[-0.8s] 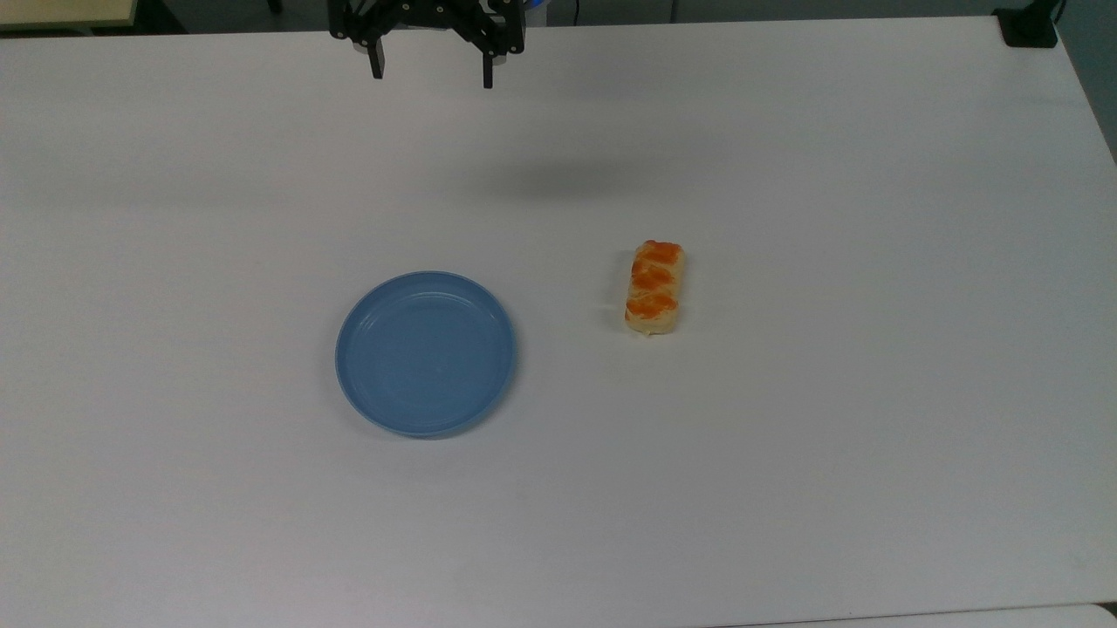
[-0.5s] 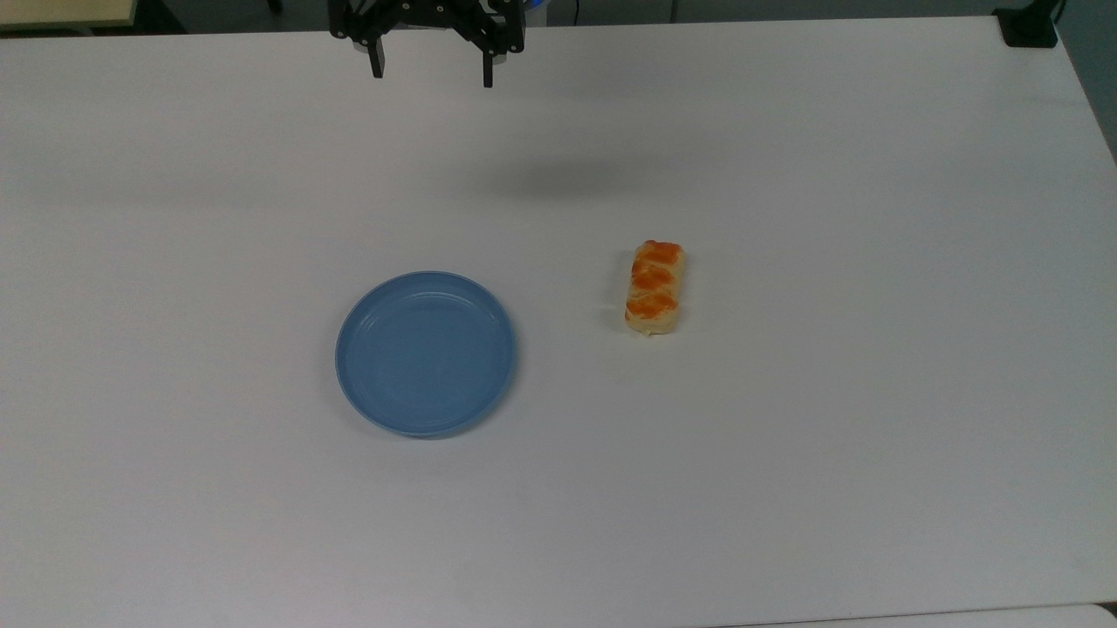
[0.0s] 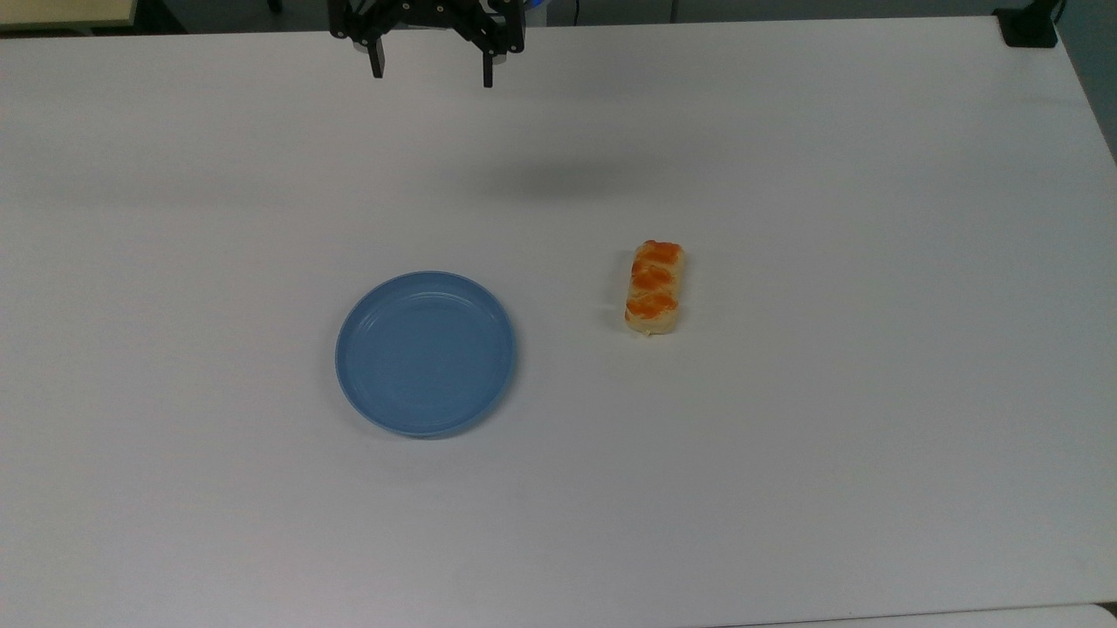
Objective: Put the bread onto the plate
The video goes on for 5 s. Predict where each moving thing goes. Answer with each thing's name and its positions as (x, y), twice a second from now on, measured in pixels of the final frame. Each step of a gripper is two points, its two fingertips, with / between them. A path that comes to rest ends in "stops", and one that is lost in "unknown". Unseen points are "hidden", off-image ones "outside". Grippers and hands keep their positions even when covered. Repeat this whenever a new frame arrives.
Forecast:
golden bread roll: (654, 288) (654, 288) (654, 288) (654, 288) (654, 288) (654, 288) (655, 288) (651, 288) (583, 296) (487, 301) (419, 327)
gripper: (385, 69)/(487, 81) (385, 69)/(487, 81) (386, 70)/(488, 82) (426, 83)/(524, 91) (572, 165)/(660, 174) (631, 244)/(711, 258) (641, 264)/(714, 278) (646, 277)/(702, 287) (614, 293)/(635, 297) (470, 279)/(495, 281) (392, 304)/(418, 303)

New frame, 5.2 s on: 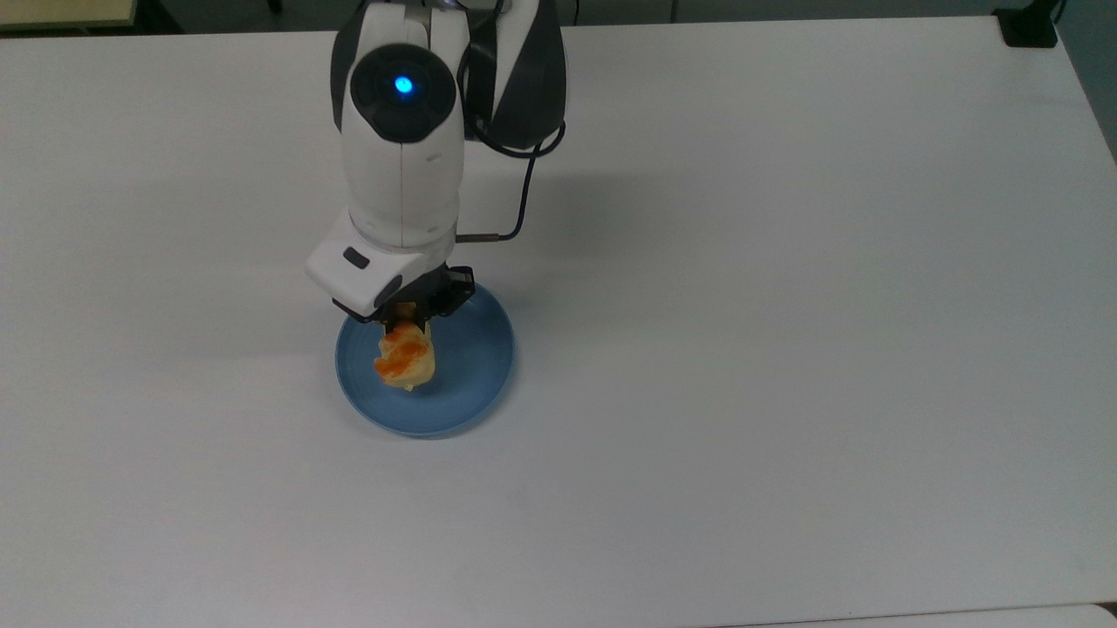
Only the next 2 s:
gripper: (389, 320)/(416, 319) (391, 334)/(434, 331) (379, 330)/(464, 330) (397, 156)/(496, 174) (398, 75)/(499, 95)

